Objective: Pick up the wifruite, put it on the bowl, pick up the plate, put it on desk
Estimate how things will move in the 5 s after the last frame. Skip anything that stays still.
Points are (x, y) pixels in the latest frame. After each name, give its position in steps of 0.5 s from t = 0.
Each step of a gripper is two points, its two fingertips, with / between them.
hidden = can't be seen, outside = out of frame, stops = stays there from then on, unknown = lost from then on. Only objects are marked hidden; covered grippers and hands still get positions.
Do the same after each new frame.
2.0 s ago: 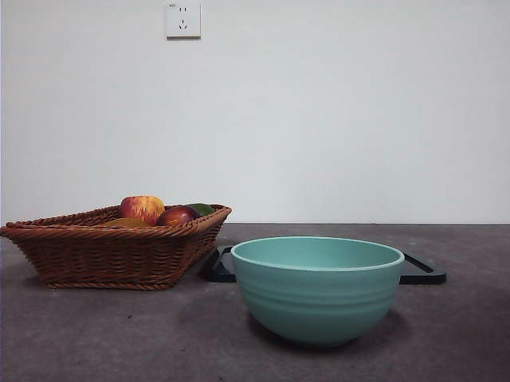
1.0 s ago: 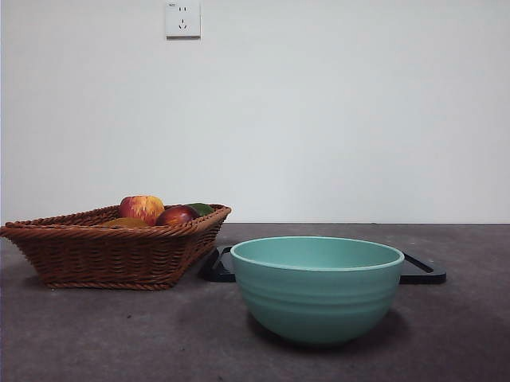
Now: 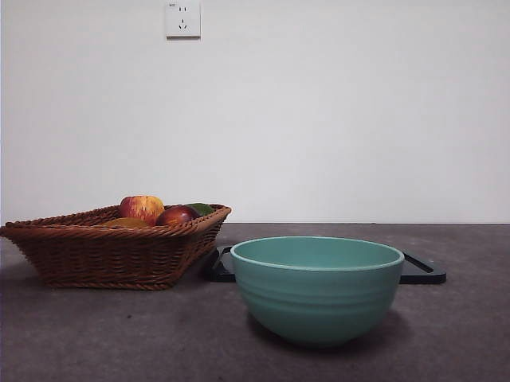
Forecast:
brown kiwi fruit: (126, 234) (126, 234) (126, 234) (126, 234) (126, 234) (126, 234) (167, 114) (286, 189) (311, 263) (322, 268) (335, 269)
left gripper: outside outside outside (31, 68)/(88, 22) (85, 168)/(142, 156) (103, 234)/(144, 232) (147, 108)/(191, 107) (267, 180)/(317, 184) (292, 254)/(339, 268) (293, 254)/(345, 267) (267, 187)/(341, 180)
right gripper: outside (504, 14)/(508, 65) (504, 37)/(508, 88) stops

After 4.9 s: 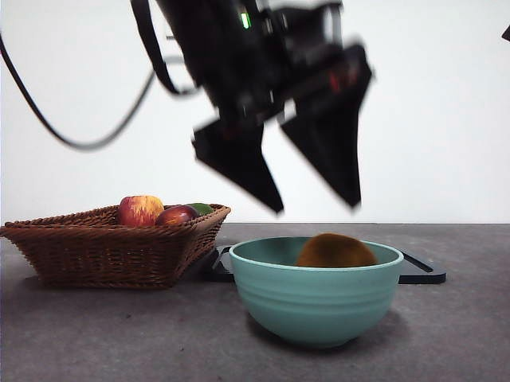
brown kiwi fruit: (335, 268) (339, 271) (339, 271) (339, 271) (339, 271) (333, 274) (332, 279) (328, 197) (315, 197) (310, 227) hidden
teal bowl: (317, 290) (317, 290) (317, 290) (317, 290) (317, 290) (317, 290) (322, 288) (316, 206) (304, 200) (301, 229) (301, 237)
left gripper: (280, 211)/(355, 205) (178, 23)/(240, 0) (74, 69)/(128, 6) (68, 90)/(112, 4) (67, 94)/(109, 4) stops
right gripper: (504, 37)/(508, 88) (504, 37)/(508, 88) (502, 47)/(508, 97) (475, 76)/(508, 125) (390, 205)/(424, 219) (364, 254)/(396, 257) (367, 269)/(383, 267) (360, 193)/(370, 193) (341, 192)/(348, 191) (336, 219)/(342, 219) (328, 225)/(349, 228)

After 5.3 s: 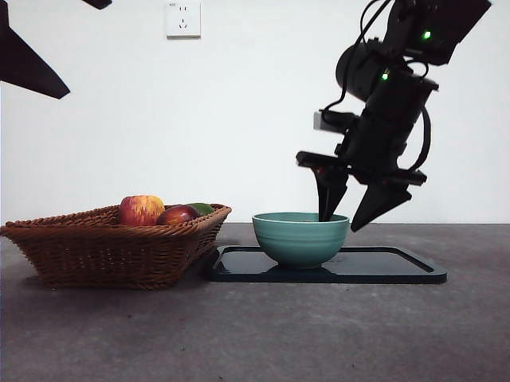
left gripper: (66, 95)/(106, 6) (66, 95)/(106, 6) (67, 94)/(106, 6) (67, 94)/(106, 6) (67, 94)/(106, 6) (78, 87)/(117, 4) (171, 74)/(213, 18) (246, 123)/(285, 105) (278, 188)/(314, 191) (287, 211)/(323, 220) (286, 229)/(318, 237)
right gripper: (323, 226)/(354, 230) (333, 172)/(367, 177) (350, 101)/(385, 111) outside (496, 20)/(508, 64) (496, 20)/(508, 64) outside outside outside outside outside

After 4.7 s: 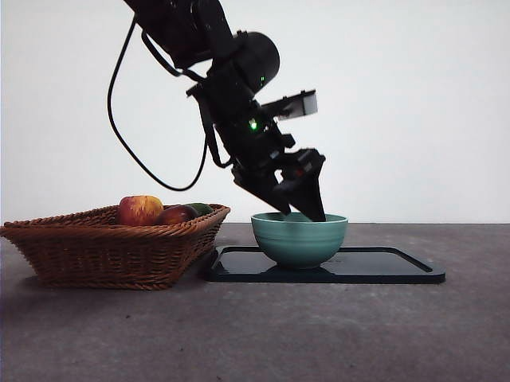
brown kiwi fruit: hidden hidden (304, 223) (277, 70) (173, 24) (131, 112) (125, 207) (125, 229) stops
left gripper: (288, 213)/(324, 224) (285, 235)/(316, 241) (291, 213)/(316, 219) (260, 59)/(289, 55) (152, 12)/(188, 11) (109, 99)/(149, 96) (100, 199)/(141, 196) (99, 190)/(154, 179) (101, 96)/(163, 48) (67, 52)/(117, 0) (57, 49)/(104, 0)

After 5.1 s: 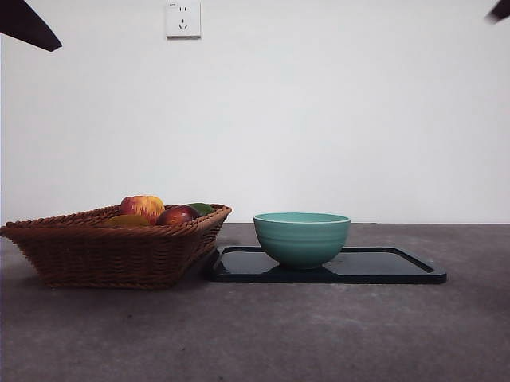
teal bowl: (302, 240) (302, 240) (302, 239) (300, 239) (303, 197) (334, 88) (334, 161) (318, 263) (318, 287) stops
right gripper: (490, 19)/(508, 60) (351, 113)/(390, 126) (331, 196)/(362, 202) (334, 218)/(348, 219) (340, 187)/(346, 186) (376, 77)/(384, 80) (376, 142)/(386, 143) (361, 237)/(371, 235) (348, 256)/(379, 253) (352, 177)/(395, 187) (394, 66)/(434, 103)

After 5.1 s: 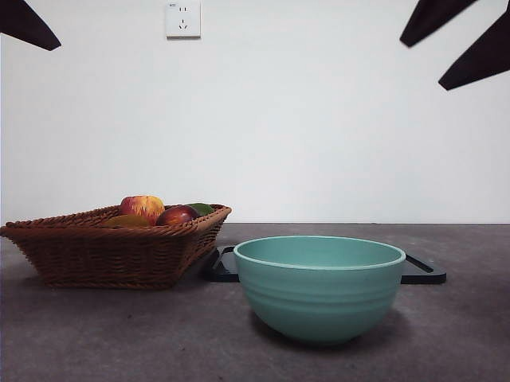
left gripper: (57, 49)/(104, 0) (65, 19)/(73, 1) (68, 14)/(74, 5) (68, 14)/(74, 5) outside outside outside outside outside outside outside
right gripper: (405, 43)/(443, 86) (421, 54)/(429, 64) (417, 51)/(424, 60) (413, 46)/(420, 56) stops

